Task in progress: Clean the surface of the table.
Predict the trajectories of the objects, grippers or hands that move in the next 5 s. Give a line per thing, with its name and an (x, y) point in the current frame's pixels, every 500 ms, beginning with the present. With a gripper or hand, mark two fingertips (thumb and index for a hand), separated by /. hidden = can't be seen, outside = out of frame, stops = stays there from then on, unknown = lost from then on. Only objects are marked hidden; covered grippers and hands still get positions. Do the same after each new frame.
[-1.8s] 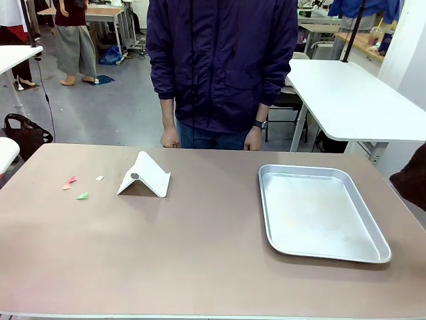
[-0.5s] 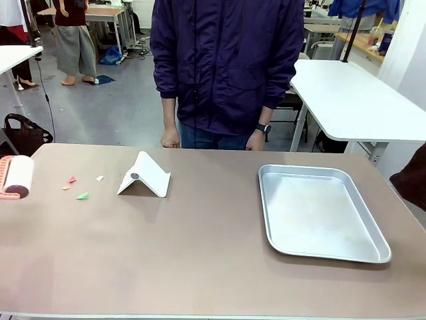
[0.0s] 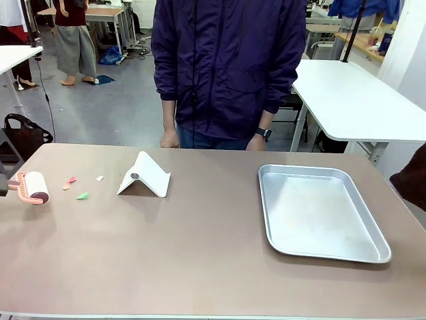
pink lint roller with black handle: (18, 187) (26, 188) (35, 189) (51, 185) (69, 179) (81, 175) (73, 169) (38, 154) (11, 168) (7, 169) (13, 170)
green paper scrap: (83, 197) (83, 197) (83, 197) hidden hidden (101, 178) (95, 172) (58, 158) (23, 170) (17, 169) (26, 172)
orange-pink paper scrap: (67, 187) (67, 187) (67, 187) hidden (83, 176) hidden hidden hidden hidden hidden hidden
robot's left gripper: outside (7, 188)/(4, 194) (18, 186)/(14, 193) (36, 182)/(33, 189) (56, 176)/(53, 182) (68, 171)/(65, 177) (63, 161)/(61, 167) (11, 144)/(11, 152) outside outside outside

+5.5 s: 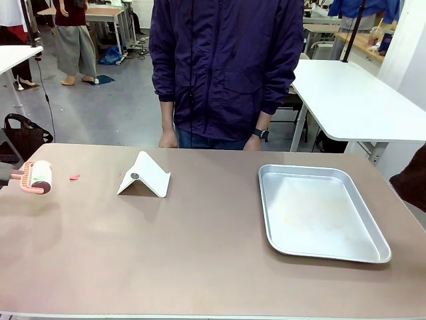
pink lint roller with black handle: (21, 176) (28, 171) (37, 169) (51, 165) (60, 157) (53, 133) (35, 147) (15, 153) (13, 157) stops
green paper scrap: (39, 179) (47, 175) (63, 171) hidden hidden (75, 147) (52, 163) (20, 174) (16, 180) stops
red paper scrap: (74, 178) (74, 178) (74, 178) hidden hidden hidden (51, 169) (29, 173) (27, 177) stops
orange-pink paper scrap: hidden hidden hidden hidden hidden (79, 132) (62, 144) (30, 150) (25, 156) stops
hand on the right: (244, 151)/(248, 157) (244, 151)/(248, 157) (244, 151)/(248, 156) (244, 151)/(248, 156) (244, 151)/(248, 155) (245, 151)/(249, 156) (247, 151)/(251, 157) (249, 151)/(253, 157) (251, 151)/(256, 156) stops
robot's left gripper: outside (8, 167)/(6, 173) (21, 166)/(19, 172) (32, 163)/(29, 169) (46, 155)/(44, 161) (34, 130)/(34, 137) (9, 143)/(10, 151) outside outside stops

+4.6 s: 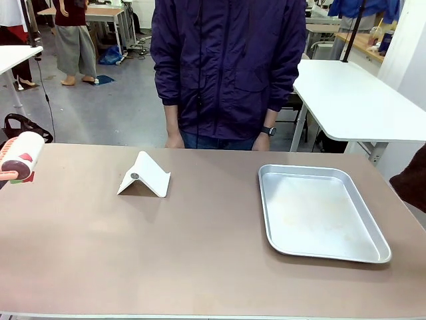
pink lint roller with black handle: (13, 157) (13, 157) (13, 157) (13, 157) (28, 156) (57, 146) (95, 141) (115, 135) (123, 133) (127, 134) (134, 136)
dark brown cloth: (414, 179) (414, 179) (414, 179) (414, 179) (399, 175) (344, 171) (296, 172) (257, 167) (244, 163) (240, 166) (233, 173)
green paper scrap: (17, 181) (17, 181) (17, 181) (17, 181) (38, 179) (75, 168) (107, 162) (125, 155) (132, 153) (137, 155) (144, 158)
red paper scrap: (28, 178) (28, 178) (28, 178) (28, 178) (51, 177) (85, 168) (114, 163) (131, 157) (137, 155) (142, 156) (149, 159)
orange-pink paper scrap: (26, 157) (26, 157) (26, 157) (26, 157) (50, 157) (89, 150) (122, 148) (140, 144) (147, 142) (153, 144) (160, 148)
robot's left gripper: outside outside outside outside outside (32, 139)/(33, 147) (76, 132)/(74, 139) (98, 125)/(96, 131) (109, 124)/(107, 130) (107, 124)/(105, 130) (122, 128)/(119, 134)
robot's right gripper: outside outside outside outside (420, 154)/(420, 150) (350, 151)/(349, 148) (297, 153)/(296, 150) (258, 142)/(256, 139) (246, 147)/(245, 145) (247, 144)/(246, 142) (233, 156)/(232, 154)

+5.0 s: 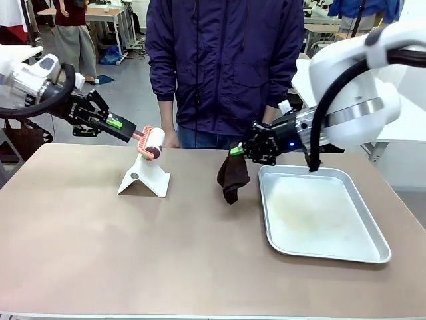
pink lint roller with black handle: (134, 136) (146, 148) (149, 156) (150, 165) (151, 170) stops
dark brown cloth: (233, 173) (227, 180) (225, 183) (223, 185) (222, 187) stops
red paper scrap: (149, 159) hidden hidden hidden hidden hidden hidden hidden (168, 181) hidden hidden
hand on the left: (178, 147)/(172, 151) (178, 148)/(173, 152) (180, 149)/(174, 154) (181, 150)/(176, 155) (182, 150)/(177, 156) (182, 151)/(177, 156) (183, 150)/(177, 155) (183, 149)/(178, 154) stops
robot's left gripper: (122, 128)/(119, 134) (134, 140)/(130, 145) (137, 150)/(133, 154) (137, 155)/(133, 159) (138, 160)/(133, 163) (141, 160)/(136, 163) stops
robot's right gripper: (233, 156)/(232, 154) (224, 165)/(222, 163) (227, 169)/(225, 167) (225, 173)/(223, 171) (222, 175)/(220, 174) (220, 176)/(218, 175) (219, 180)/(218, 178) stops

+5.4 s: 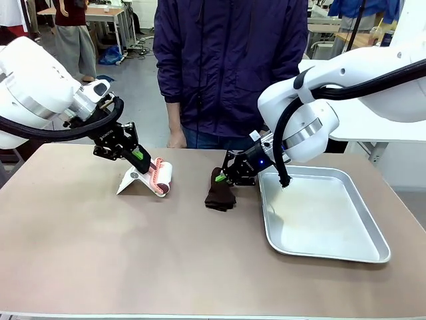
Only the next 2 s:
robot's left gripper: (145, 155)/(130, 164) (142, 154)/(124, 164) (142, 143)/(119, 159) (106, 125)/(92, 150) (40, 124)/(52, 157)
robot's right gripper: (224, 188)/(214, 175) (229, 190)/(212, 170) (233, 184)/(215, 164) (250, 171)/(236, 145) (291, 182)/(299, 145)

